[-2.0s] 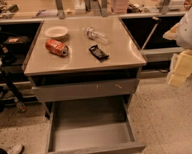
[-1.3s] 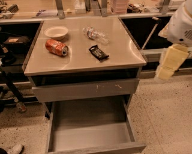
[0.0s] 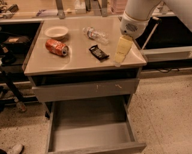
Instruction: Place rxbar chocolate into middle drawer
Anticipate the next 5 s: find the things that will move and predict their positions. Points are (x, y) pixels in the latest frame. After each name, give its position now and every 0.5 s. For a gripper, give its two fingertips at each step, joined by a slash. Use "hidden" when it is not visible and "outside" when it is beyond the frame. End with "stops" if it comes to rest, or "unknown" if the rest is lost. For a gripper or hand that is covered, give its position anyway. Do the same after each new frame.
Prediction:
robot gripper with yellow fingers: (117, 65)/(125, 31) (108, 64)/(117, 32) (99, 62)/(109, 34) (94, 60)/(105, 34) (95, 56)/(106, 34) (94, 54)/(106, 36) (92, 56)/(106, 41) (90, 60)/(105, 43) (87, 62)/(104, 46) (87, 63)/(102, 48) (92, 61)/(100, 51)

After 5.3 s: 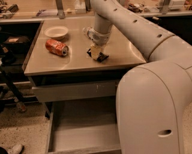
black rxbar chocolate bar: (97, 55) (96, 57) (95, 58) (101, 61) (107, 64) (112, 72) (114, 80) (112, 93) (111, 102) (107, 109) (104, 114)
robot gripper with yellow fingers: (95, 60)/(99, 53) (93, 62)/(98, 55) (91, 63)/(96, 56) (97, 66)/(103, 59) (103, 69)/(109, 62) (108, 77)/(114, 71) (109, 84)/(116, 78) (107, 97)/(114, 92) (106, 106)/(113, 101) (102, 112)/(110, 108) (99, 116)/(108, 113)

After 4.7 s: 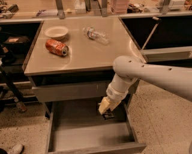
black rxbar chocolate bar: (106, 111) (104, 115) (101, 119) (97, 123) (93, 128) (90, 130) stops
robot gripper with yellow fingers: (101, 114)/(109, 110) (98, 118)/(107, 115) (96, 122)/(105, 119) (92, 124)/(101, 123) (88, 127)/(97, 127) (85, 128)/(94, 130) (86, 127)/(94, 129) stops

